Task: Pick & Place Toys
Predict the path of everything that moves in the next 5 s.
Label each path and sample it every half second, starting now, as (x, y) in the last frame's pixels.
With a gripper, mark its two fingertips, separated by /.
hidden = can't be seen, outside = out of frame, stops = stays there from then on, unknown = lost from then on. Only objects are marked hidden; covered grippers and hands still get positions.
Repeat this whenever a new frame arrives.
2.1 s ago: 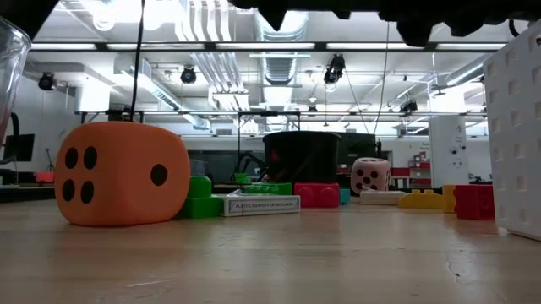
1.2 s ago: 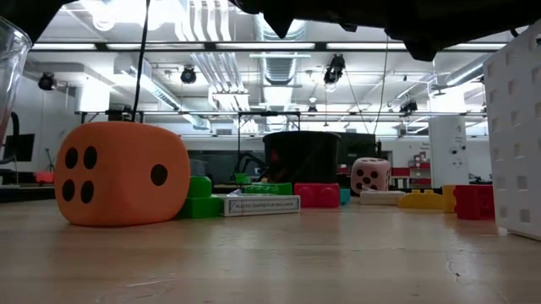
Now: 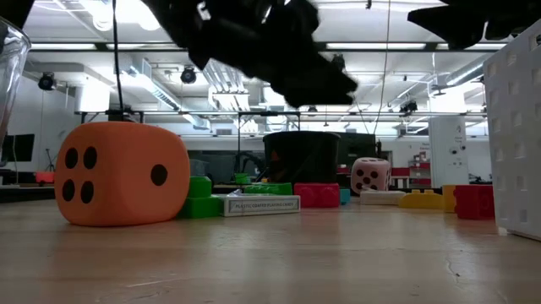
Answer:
long red toy brick: (317, 195) (317, 195) (316, 195) (314, 195) (312, 195) (308, 195) (306, 192) (310, 168) (324, 115) (328, 81) (331, 79)
robot's left gripper: (350, 106)/(353, 94) (312, 160)/(318, 156) (308, 162)/(313, 161) (311, 183)/(315, 188) (304, 192)/(304, 198) (303, 197)/(302, 200) (301, 190)/(300, 191) (308, 160)/(308, 161) (323, 100)/(322, 98) (325, 77)/(325, 75) (328, 72)/(328, 69)
robot's right gripper: outside/(410, 18) outside/(410, 17) outside/(410, 17) outside/(410, 17) outside/(410, 18) outside/(410, 19) outside/(410, 20) (432, 11)/(408, 30) (405, 32)/(386, 46) (353, 52)/(343, 67) (338, 66)/(334, 77)

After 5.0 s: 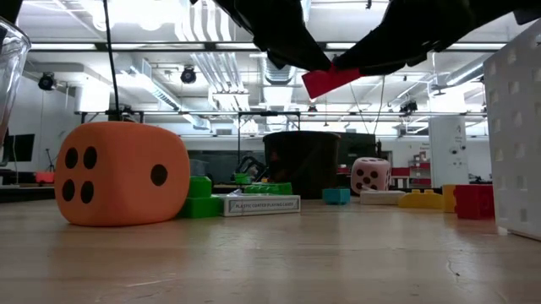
long red toy brick: (331, 79) (333, 74) (337, 67) (360, 35) (423, 2) hidden hidden hidden hidden hidden hidden
robot's left gripper: (328, 72)/(328, 69) (330, 68)/(330, 65) (336, 29)/(330, 9) (262, 9)/outside (226, 42)/(213, 23) (225, 49)/(212, 30) (224, 58)/(212, 39) stops
robot's right gripper: (338, 66)/(334, 77) (338, 72)/(335, 76) (341, 78)/(339, 81) (366, 33)/(355, 42) outside outside outside outside outside outside (382, 83)/(379, 92)

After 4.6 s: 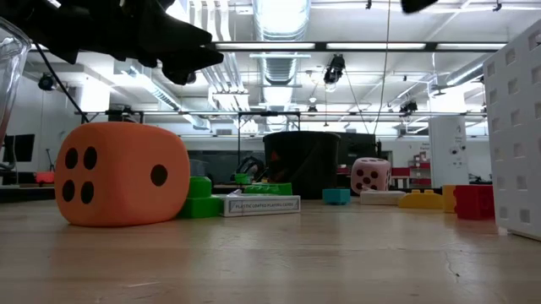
curved yellow toy brick: (422, 200) (422, 200) (422, 200) (422, 200) (421, 200) (412, 159) (397, 91) (383, 23) hidden hidden hidden
robot's right gripper: outside (393, 103)/(390, 110) (421, 166)/(414, 167) (432, 196)/(420, 194) (438, 210)/(425, 205) (435, 206)/(429, 204) (421, 154)/(415, 156) (394, 26)/(382, 38) outside outside outside

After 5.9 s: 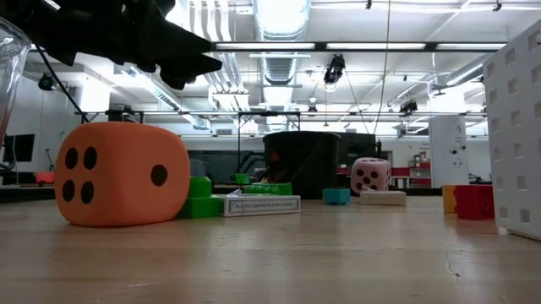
square yellow toy brick: (459, 198) (459, 198) (459, 198) (459, 198) (459, 198) (459, 198) (460, 197) (455, 173) (415, 89) hidden hidden
robot's left gripper: (222, 65)/(212, 48) (223, 63)/(212, 46) (223, 65)/(212, 49) (222, 92)/(220, 85) (223, 93)/(222, 86) (222, 100)/(221, 94) stops
robot's right gripper: outside outside (418, 38)/(393, 60) (441, 119)/(431, 132) (440, 144)/(434, 162) (462, 177)/(453, 190) (466, 192)/(461, 197) (461, 179)/(457, 181) (406, 90)/(402, 96) outside/(454, 3) outside

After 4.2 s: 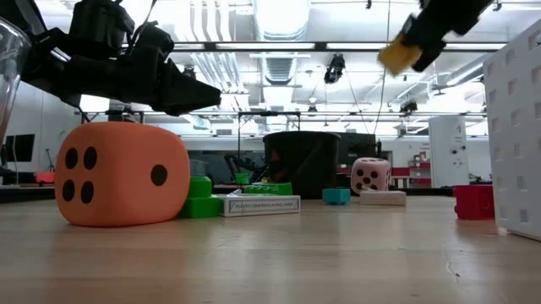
robot's right gripper: (403, 44)/(397, 53) outside outside outside outside (441, 47)/(428, 65) (434, 91)/(425, 112) (464, 140)/(456, 160) (480, 173)/(457, 180) (456, 183)/(434, 186) (470, 177)/(443, 188)

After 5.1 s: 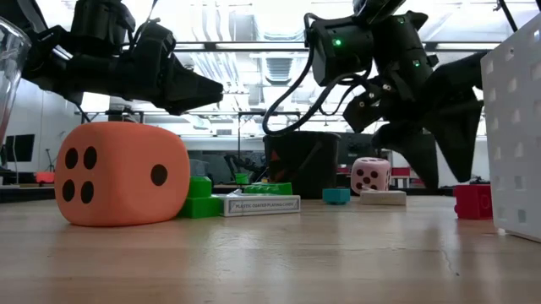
square red toy brick: (475, 202) (476, 202) (437, 199) (416, 197) (414, 197) (410, 185) (384, 124) hidden hidden hidden hidden
robot's right gripper: (464, 181)/(438, 188) (472, 181)/(443, 191) (446, 195)/(421, 192) (416, 160)/(397, 160) (424, 195)/(401, 191) (421, 206)/(414, 204) (403, 150)/(397, 150) outside outside outside outside

